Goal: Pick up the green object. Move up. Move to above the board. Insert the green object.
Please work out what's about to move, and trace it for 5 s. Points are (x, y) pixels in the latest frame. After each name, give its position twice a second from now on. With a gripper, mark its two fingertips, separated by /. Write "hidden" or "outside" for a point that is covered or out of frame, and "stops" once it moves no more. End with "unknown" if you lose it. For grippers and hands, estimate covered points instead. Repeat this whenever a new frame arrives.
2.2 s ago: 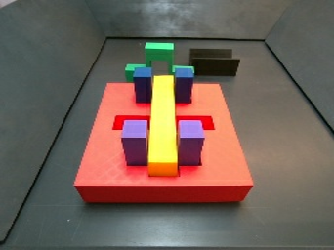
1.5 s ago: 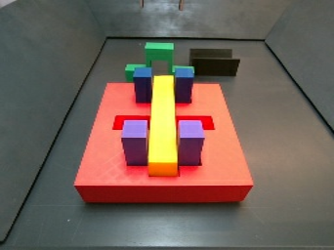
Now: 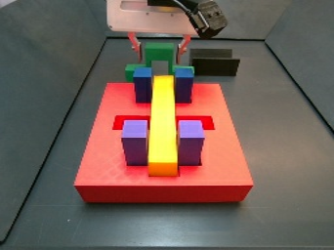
green arch-shaped block: (160, 64) (160, 64) (160, 63) (159, 64) (160, 65) (160, 57) (159, 12) hidden hidden hidden (158, 15)
gripper: (177, 62)/(141, 61) (170, 62)/(148, 61) (169, 61)/(153, 61) (168, 63)/(152, 62) (169, 64)/(153, 64) (170, 51)/(152, 50) outside outside outside outside outside

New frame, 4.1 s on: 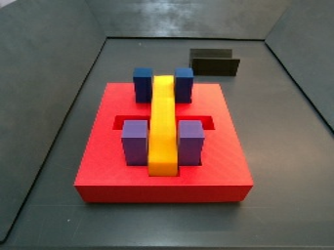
green arch-shaped block: hidden (156, 0) (159, 23) (163, 57) (163, 77) (163, 81) (163, 88) (162, 94) (162, 98) (164, 99) (165, 104)
gripper: outside outside (171, 5)/(141, 4) (184, 60)/(155, 60) (176, 72)/(149, 72) (175, 75)/(148, 75) (181, 85)/(155, 85) (175, 90)/(150, 89) (176, 95)/(151, 95) (175, 94)/(150, 93) (179, 102)/(154, 102)

